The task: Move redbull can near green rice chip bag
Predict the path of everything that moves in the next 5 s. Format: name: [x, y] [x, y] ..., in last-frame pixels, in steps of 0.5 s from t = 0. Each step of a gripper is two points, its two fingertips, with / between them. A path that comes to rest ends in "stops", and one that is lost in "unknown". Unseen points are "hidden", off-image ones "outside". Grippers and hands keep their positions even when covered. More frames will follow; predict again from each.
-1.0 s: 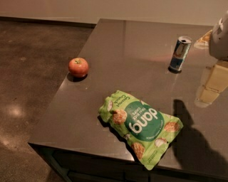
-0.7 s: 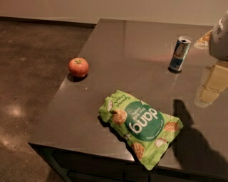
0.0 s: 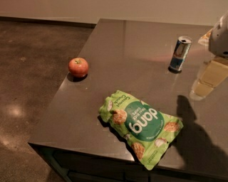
blue and silver Red Bull can: [180, 54] [180, 54] [180, 54] [180, 54] [180, 54] [180, 54] [180, 54] [179, 54] [178, 52] [175, 55] [171, 60]
robot gripper: [195, 97]/[199, 42] [188, 83]/[205, 37] [184, 69]/[212, 34] [181, 58]/[210, 30] [177, 54]/[204, 29] [172, 53]/[199, 30] [173, 52]/[190, 36] [175, 50]/[183, 41] [175, 48]/[183, 40] [173, 51]/[180, 41] [170, 58]/[177, 45]

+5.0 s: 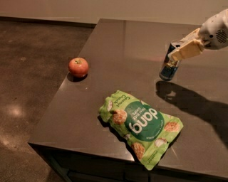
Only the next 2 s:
blue and silver Red Bull can: [171, 60] [164, 68] [157, 73] [152, 77] [150, 79]
robot gripper: [170, 58]/[177, 45] [163, 66]/[170, 52] [156, 73]/[161, 57] [151, 76]/[156, 61] [150, 78]/[154, 62]

